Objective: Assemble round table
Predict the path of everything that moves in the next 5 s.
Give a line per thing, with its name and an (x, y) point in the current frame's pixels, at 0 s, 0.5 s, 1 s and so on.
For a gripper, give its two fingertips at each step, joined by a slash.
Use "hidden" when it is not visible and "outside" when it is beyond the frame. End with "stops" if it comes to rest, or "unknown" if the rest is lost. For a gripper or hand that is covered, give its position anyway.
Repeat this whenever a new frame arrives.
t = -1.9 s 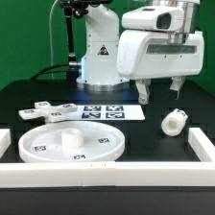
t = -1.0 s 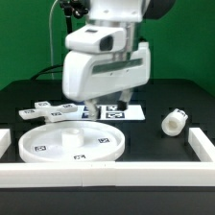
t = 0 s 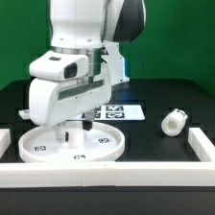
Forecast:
white round tabletop: (72, 143) (72, 143) (71, 143) (79, 143) (113, 145) (125, 146) (137, 147) (142, 148) stops
gripper: (67, 139)/(87, 129) (60, 145)/(80, 134) (64, 143)/(77, 136) (71, 143)/(84, 137) (105, 145)/(115, 138) (127, 148)/(136, 140) (136, 148)/(145, 140) (134, 150)/(147, 138) (130, 116)/(149, 108) (130, 106)/(152, 100) (125, 103)/(156, 100)

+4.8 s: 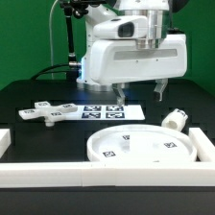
gripper: (129, 105)/(154, 101) (129, 103)/(163, 102) (133, 104)/(163, 105) (149, 109)/(175, 113) (146, 112)/(174, 115) (143, 113)/(172, 116) (148, 112)/(178, 116) (150, 115)/(179, 119) (157, 115)/(187, 119) (161, 120)/(192, 123) (162, 123)/(193, 126)

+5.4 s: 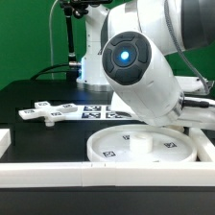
white round tabletop: (142, 148) (130, 148) stops
white cylindrical table leg: (174, 122) (165, 114) (167, 108) (172, 102) (172, 98) (169, 99) (164, 101) (150, 103) (137, 105) (136, 110) (135, 114)
gripper: (167, 124)/(186, 126) (157, 115)/(177, 116) (158, 105)/(179, 106) (158, 93)/(182, 91) (164, 95)/(190, 92) (152, 80)/(179, 75) (154, 84)/(180, 79) (127, 86)/(152, 84) (127, 88)/(151, 85) (120, 91)/(144, 89) (124, 96)/(148, 94)

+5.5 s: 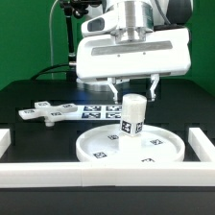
white round tabletop: (130, 147) (129, 148) (129, 148) (129, 148) (129, 148) (129, 148) (129, 148) (129, 148) (129, 148) (130, 148) (135, 148)
white cylindrical table leg: (133, 119) (131, 120) (129, 121) (129, 121) (129, 121) (129, 121) (129, 121) (129, 121) (129, 121) (130, 121) (133, 121)
gripper: (123, 102)/(147, 101) (120, 103)/(148, 102) (107, 98)/(144, 95) (108, 87)/(146, 84) (107, 90)/(144, 86) (106, 90)/(143, 85) (111, 96)/(148, 91) (113, 106)/(150, 101) (113, 112)/(149, 107) (119, 111)/(142, 108) (123, 110)/(145, 108)

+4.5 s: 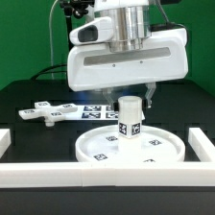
white round tabletop: (130, 148) (135, 148) (139, 148) (141, 148) stops
white cylindrical table leg: (130, 121) (133, 121) (136, 121) (140, 121) (143, 121) (142, 121) stops
gripper: (119, 111)/(142, 108) (123, 110)/(145, 108) (127, 108)/(144, 109) (134, 107)/(144, 110) (145, 107)/(142, 112) (148, 106)/(138, 112) (143, 100)/(142, 109) (136, 102)/(149, 108) (128, 104)/(159, 104) (124, 107)/(160, 102) (125, 108)/(158, 99)

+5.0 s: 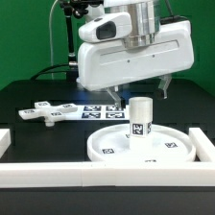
gripper: (125, 108)/(158, 99) (129, 110)/(153, 100) (135, 112)/(148, 101) (143, 116)/(140, 105) (146, 117)/(135, 106) (143, 115)/(136, 109) (133, 116)/(135, 109) (130, 115)/(144, 109) (128, 114)/(148, 111) (129, 113)/(152, 112) (131, 112)/(152, 113)

